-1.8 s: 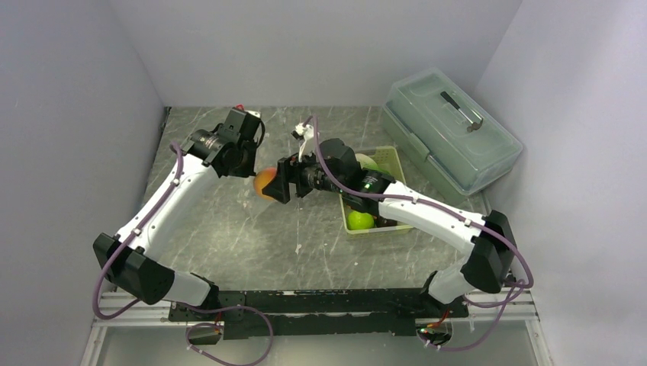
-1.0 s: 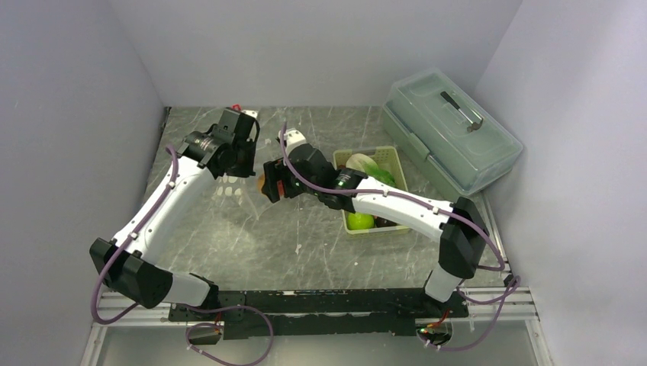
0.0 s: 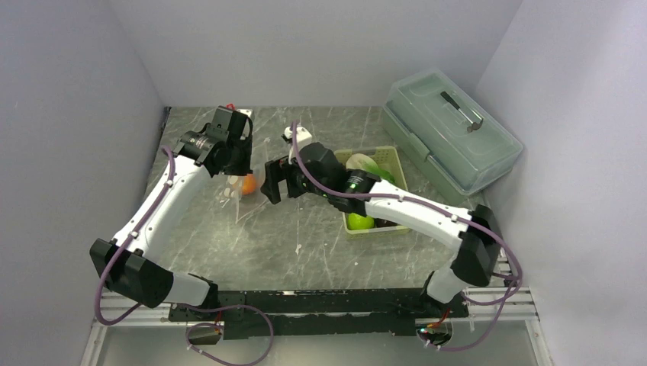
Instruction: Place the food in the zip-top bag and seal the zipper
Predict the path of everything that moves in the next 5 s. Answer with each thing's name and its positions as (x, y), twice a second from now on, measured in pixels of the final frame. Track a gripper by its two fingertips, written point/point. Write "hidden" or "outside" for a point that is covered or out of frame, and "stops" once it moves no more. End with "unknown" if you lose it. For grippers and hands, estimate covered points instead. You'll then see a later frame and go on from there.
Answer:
green apple: (361, 219) (361, 219) (361, 219) (361, 219) (361, 219) (361, 219) (363, 218) (363, 206) (341, 189) (305, 175) (277, 175)
robot's right gripper: (262, 189)/(288, 176) (288, 177)/(317, 165) (332, 180)/(362, 172) (356, 199)/(381, 195) (355, 217)/(378, 213) (350, 222)/(374, 218) (353, 219)/(375, 216) (357, 202)/(380, 201) (341, 190)/(363, 188) (300, 177)/(320, 171) (270, 179)/(290, 172)

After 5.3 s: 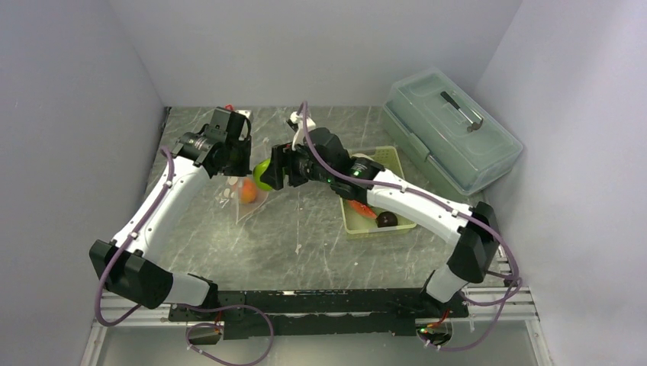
orange peach: (246, 190) (243, 191) (237, 192) (236, 192) (236, 192) (236, 192) (236, 191) (236, 191) (239, 190) (287, 179) (299, 188)
green apple: (267, 175) (260, 176) (259, 167) (260, 165) (258, 191) (256, 194) (254, 196) (254, 196) (257, 195) (282, 185) (291, 194)
clear zip-top bag with white dots: (245, 188) (247, 190) (248, 191) (247, 191) (247, 190) (248, 191) (250, 191) (250, 191) (251, 190) (272, 173) (280, 175)
robot's right gripper: (262, 178)/(282, 171) (255, 177)/(275, 172) (251, 166)/(273, 163) (252, 161)/(276, 160) (249, 160)/(276, 160) (260, 161)/(286, 159) (268, 174)/(291, 170) (270, 184)/(288, 181) (278, 184)/(278, 184) (284, 163)/(285, 163) (296, 166)/(297, 166)

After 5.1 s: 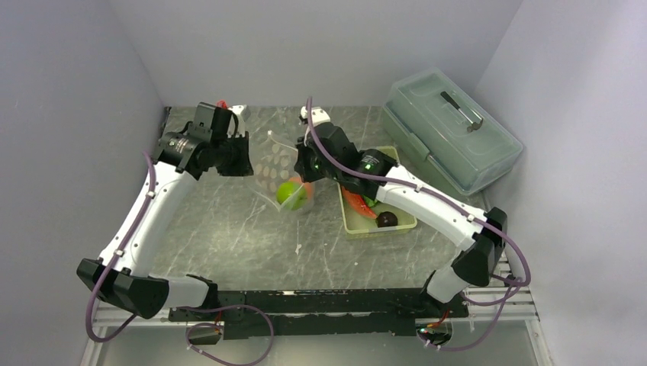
orange peach: (299, 189) (295, 186) (292, 180) (292, 163) (293, 167) (290, 167) (293, 159) (294, 169) (284, 175) (273, 178) (261, 181)
green apple: (291, 195) (293, 202) (298, 201) (298, 186) (301, 189) (298, 189) (298, 183) (298, 194) (288, 199) (275, 201) (262, 204)
clear zip-top bag with white dots: (281, 176) (290, 186) (289, 184) (289, 170) (290, 175) (290, 174) (289, 167) (287, 178) (279, 183) (270, 185) (261, 186)
robot's left gripper: (253, 172)/(253, 172) (265, 183)/(265, 183) (260, 155)/(260, 155) (270, 171)/(270, 171) (266, 163)/(266, 163) (272, 175)/(272, 175) (270, 162)/(270, 162) (262, 166)/(262, 166) (248, 171)/(248, 171) (241, 169)/(241, 169) (240, 168)/(240, 168)
robot's right gripper: (297, 167)/(297, 167) (309, 182)/(310, 182) (306, 154)/(306, 154) (308, 173)/(308, 172) (307, 154)/(307, 154) (311, 175)/(312, 175) (312, 157)/(312, 157) (313, 164)/(314, 164) (311, 171)/(311, 171) (299, 166)/(306, 165) (290, 162)/(304, 158)

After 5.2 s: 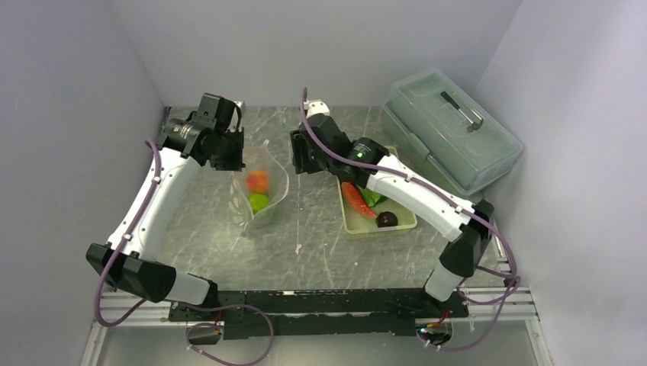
orange peach: (258, 182) (258, 186) (259, 188) (259, 189) (259, 189) (262, 186) (276, 179) (292, 185) (296, 187) (295, 185) (291, 184)
green apple: (258, 204) (260, 207) (262, 209) (262, 209) (262, 209) (267, 207) (280, 201) (297, 208) (301, 208) (301, 206) (298, 204)
clear zip-top bag with white dots: (258, 187) (257, 194) (257, 198) (257, 199) (257, 199) (260, 196) (269, 188) (281, 192) (285, 192) (285, 190) (282, 187)
robot's left gripper: (241, 169)/(241, 169) (248, 182)/(248, 182) (243, 182)/(243, 182) (241, 181)/(241, 181) (240, 181)/(240, 181) (241, 180)/(241, 180) (240, 173)/(240, 173) (249, 182)/(249, 182) stops
robot's right gripper: (295, 162)/(308, 158) (317, 169)/(333, 165) (327, 171)/(347, 166) (275, 175)/(298, 168) (258, 177)/(280, 171) (281, 173)/(283, 172) (300, 163)/(300, 163) (308, 166)/(309, 166) (314, 169)/(314, 169) (314, 169)/(317, 168) (309, 165)/(323, 161)

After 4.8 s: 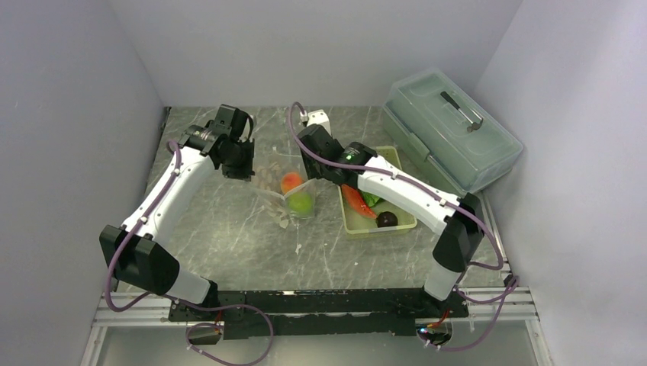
green and white cabbage: (371, 179) (371, 179) (371, 179) (371, 179) (371, 179) (370, 181) (369, 182) (372, 181) (377, 180) (379, 173) (358, 164)
robot's right gripper: (312, 167)/(324, 163) (305, 156)/(325, 151) (332, 156)/(360, 150) (357, 163)/(388, 159) (363, 167)/(391, 166) (360, 180)/(386, 179) (359, 184)/(384, 183) (370, 184)/(372, 184) (376, 183)/(380, 183) (380, 173)/(386, 172) (364, 162)/(370, 162)

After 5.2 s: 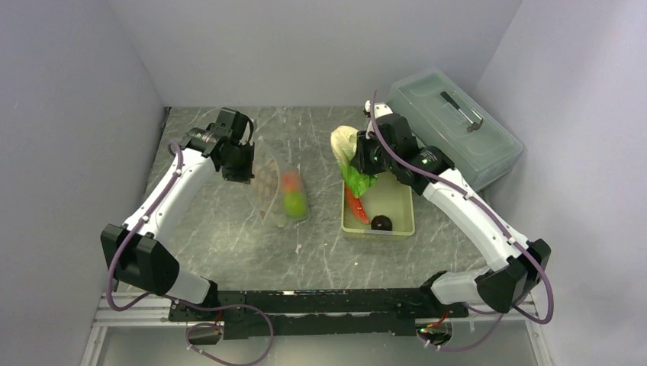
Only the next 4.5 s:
orange peach: (290, 183) (255, 175) (266, 183) (267, 184) (267, 186) (268, 187) (268, 190) (268, 192) hidden hidden
green apple: (295, 204) (253, 198) (262, 205) (264, 206) (265, 207) (267, 209) (264, 210) (262, 212) (262, 215) (263, 217)
clear zip-top bag with white dots: (277, 185) (258, 182) (261, 189) (262, 192) (263, 194) (264, 197) (262, 201) (261, 206) (264, 211) (267, 216)
green and white cabbage: (352, 161) (336, 167) (326, 178) (316, 185) (307, 191) (299, 198) (301, 205) (302, 212) stops
robot's left gripper: (250, 182)/(250, 182) (257, 163)/(257, 163) (259, 172)/(259, 172) (260, 173)/(260, 173) (259, 172)/(259, 172) (259, 174)/(259, 174) (261, 178)/(261, 178) (269, 181)/(269, 181) (279, 195)/(279, 195) (286, 202)/(286, 202)
robot's right gripper: (355, 162)/(361, 161) (337, 168)/(343, 166) (328, 180)/(334, 177) (314, 195)/(319, 193) (305, 198)/(310, 195) (302, 201)/(308, 198) (304, 209)/(309, 207) (304, 215)/(310, 213) (302, 218)/(307, 217) (299, 212)/(304, 212)

